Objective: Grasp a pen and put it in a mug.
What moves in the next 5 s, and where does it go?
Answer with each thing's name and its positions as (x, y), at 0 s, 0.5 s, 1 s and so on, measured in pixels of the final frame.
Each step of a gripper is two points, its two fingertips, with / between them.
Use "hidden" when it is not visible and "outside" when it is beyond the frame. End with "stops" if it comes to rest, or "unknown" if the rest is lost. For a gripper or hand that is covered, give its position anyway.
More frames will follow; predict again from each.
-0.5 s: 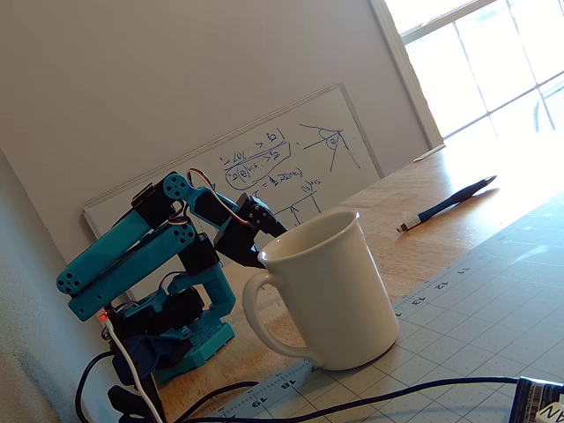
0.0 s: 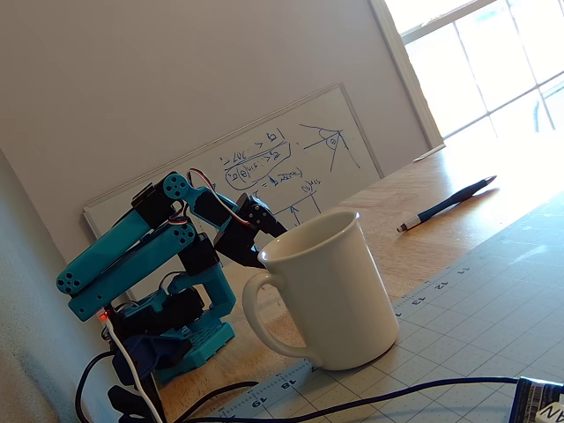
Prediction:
blue and silver pen: (447, 204) (447, 204) (447, 204) (447, 204) (447, 204) (446, 203) (431, 203) (398, 203) (370, 188) (350, 142) (308, 101)
gripper: (304, 271)/(306, 268) (296, 262)/(298, 259) (308, 222)/(322, 217) (394, 182)/(404, 184) (436, 194)/(447, 197) (443, 209)/(451, 212) (442, 208)/(444, 208) (404, 211)/(406, 210) (373, 191)/(374, 187) (361, 137)/(360, 136) (311, 84)/(313, 84)

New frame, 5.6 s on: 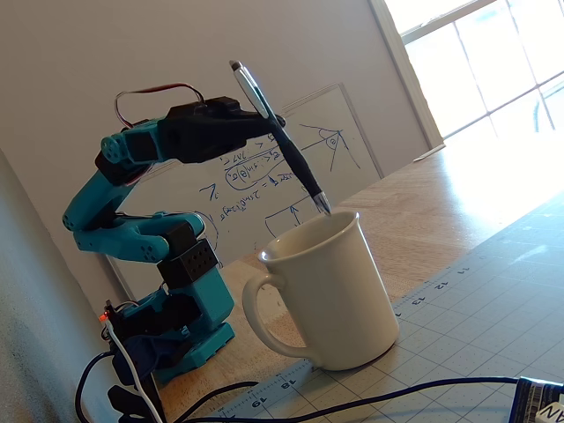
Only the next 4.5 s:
blue and silver pen: (281, 137) (275, 182) (326, 229) (332, 253) (327, 259) stops
gripper: (279, 120)/(283, 119) (275, 175)/(280, 173) (284, 194)/(303, 186) (298, 181)/(322, 169) (339, 155)/(340, 137) (324, 196)/(325, 189) (292, 239)/(294, 233) (291, 244)/(293, 238) (297, 269)/(299, 263) (297, 269)/(299, 263)

